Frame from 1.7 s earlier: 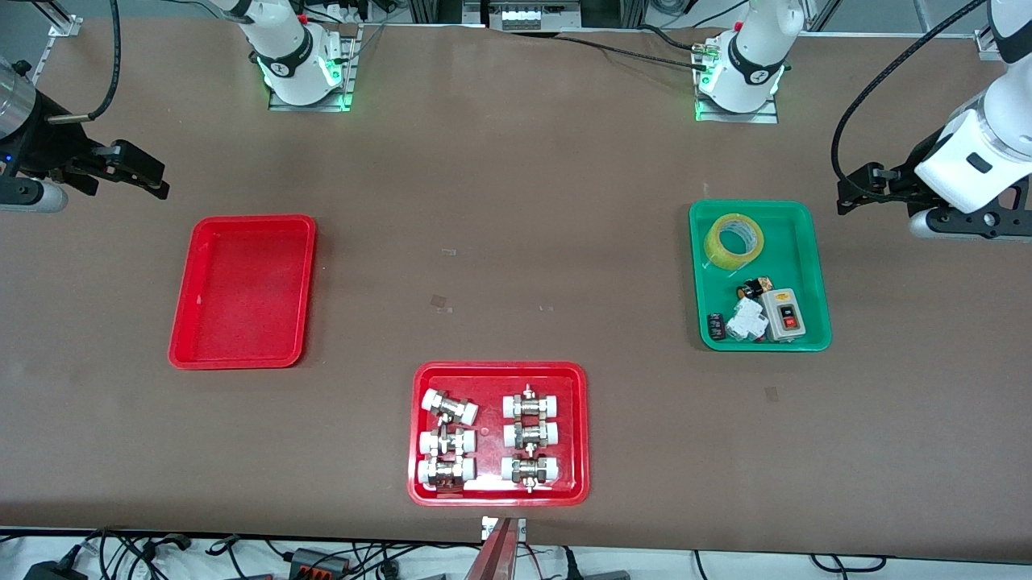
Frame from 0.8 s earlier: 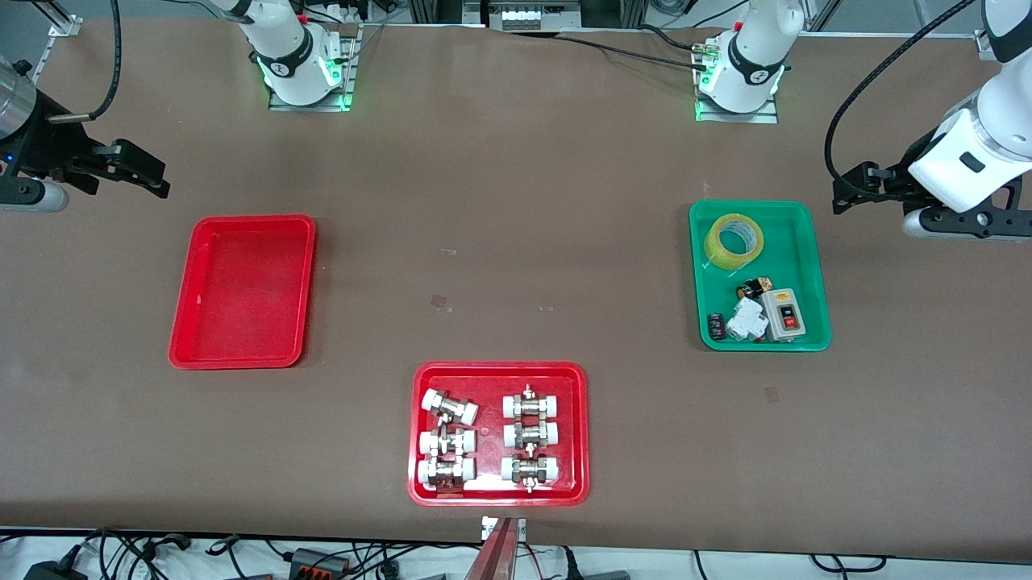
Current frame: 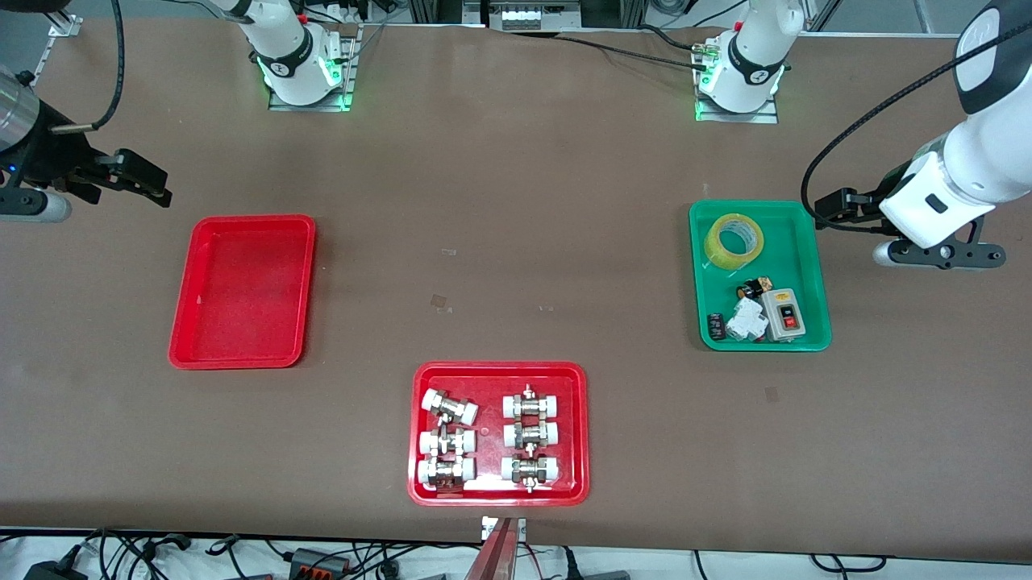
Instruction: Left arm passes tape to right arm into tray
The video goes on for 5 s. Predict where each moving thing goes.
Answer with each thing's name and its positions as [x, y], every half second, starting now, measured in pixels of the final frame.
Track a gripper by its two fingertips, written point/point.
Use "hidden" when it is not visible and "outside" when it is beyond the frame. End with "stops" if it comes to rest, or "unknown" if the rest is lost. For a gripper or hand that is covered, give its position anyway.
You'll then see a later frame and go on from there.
yellow tape roll: [734, 242] [734, 242] [734, 242] [734, 242] [734, 242] [735, 236] [737, 228] [740, 219] [672, 211] [558, 218] [491, 247]
robot's left gripper: [818, 224]/[880, 227] [804, 240]/[860, 242] [763, 238]/[809, 238] [743, 243]/[785, 243] [739, 245]/[773, 245] [751, 245]/[762, 245] [764, 238]/[774, 237] [767, 222]/[778, 223] [700, 206]/[712, 211] [582, 225]/[593, 229] [509, 250]/[519, 253]
robot's right gripper: [100, 198]/[165, 201] [101, 201]/[166, 205] [100, 201]/[164, 205] [100, 200]/[165, 204] [100, 200]/[165, 204] [100, 200]/[165, 204] [101, 199]/[165, 203] [101, 199]/[165, 203] [101, 200]/[165, 204] [112, 207]/[175, 208] [180, 217]/[229, 210]

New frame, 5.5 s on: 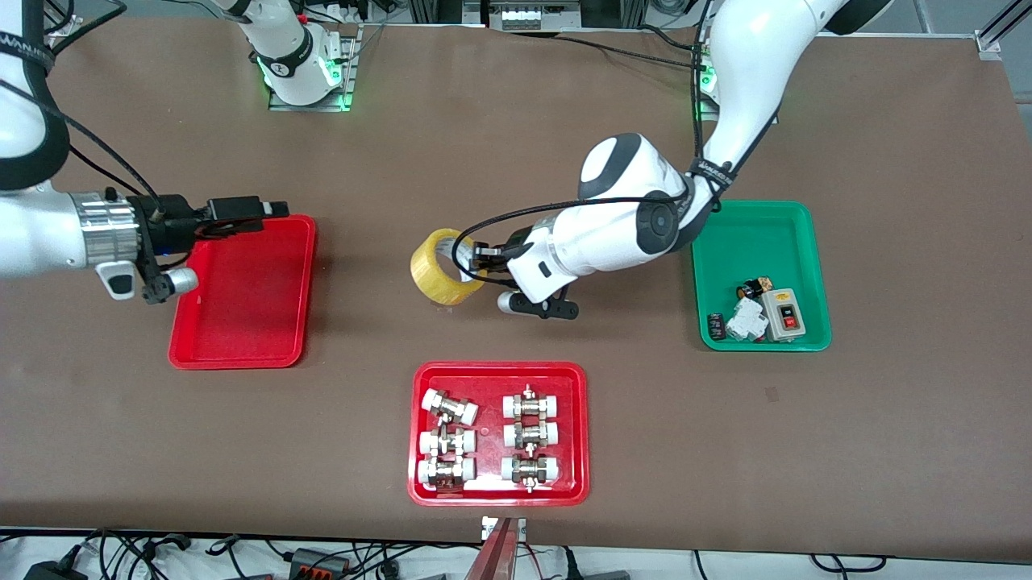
yellow tape roll: [447, 267] [425, 272] [418, 271] [418, 271] [418, 271] [413, 275] [337, 270] [279, 265] [262, 261] [254, 272] [247, 280]
robot's left gripper: [468, 266]/[478, 268] [442, 267]/[452, 266] [437, 264]/[447, 263] [437, 264]/[447, 264] [438, 265]/[448, 265] [445, 283]/[473, 280] [579, 288]/[631, 283] [698, 250]/[755, 239] [785, 251]/[848, 245] [791, 249]/[854, 244] [811, 254]/[873, 247]
robot's right gripper: [264, 223]/[288, 210] [345, 255]/[371, 235] [378, 267]/[406, 244] [377, 276]/[405, 254] [388, 274]/[404, 260] [385, 279]/[401, 265] [305, 277]/[316, 262] [247, 274]/[252, 259] [238, 270]/[240, 255] [233, 277]/[237, 260] [214, 299]/[223, 266]

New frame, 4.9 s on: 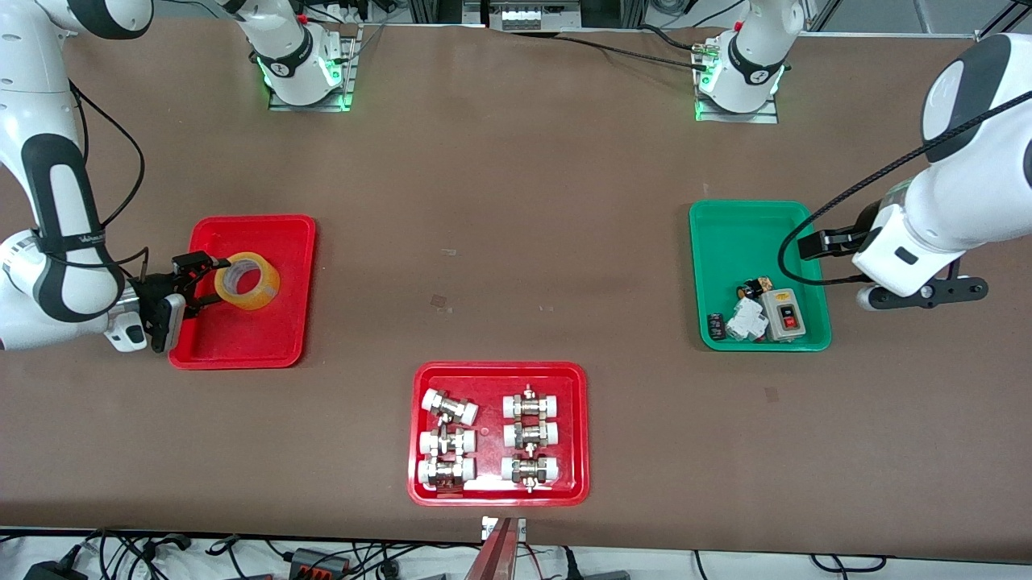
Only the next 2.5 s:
robot's left gripper: [805, 254]/[868, 246] [832, 258]/[896, 248] [840, 240]/[903, 238] [831, 229]/[893, 223] stops
robot's right gripper: [218, 294]/[227, 263] [193, 314]/[211, 274] [148, 269]/[192, 238] [103, 199]/[163, 192] [99, 165]/[159, 166] [79, 171]/[142, 173]

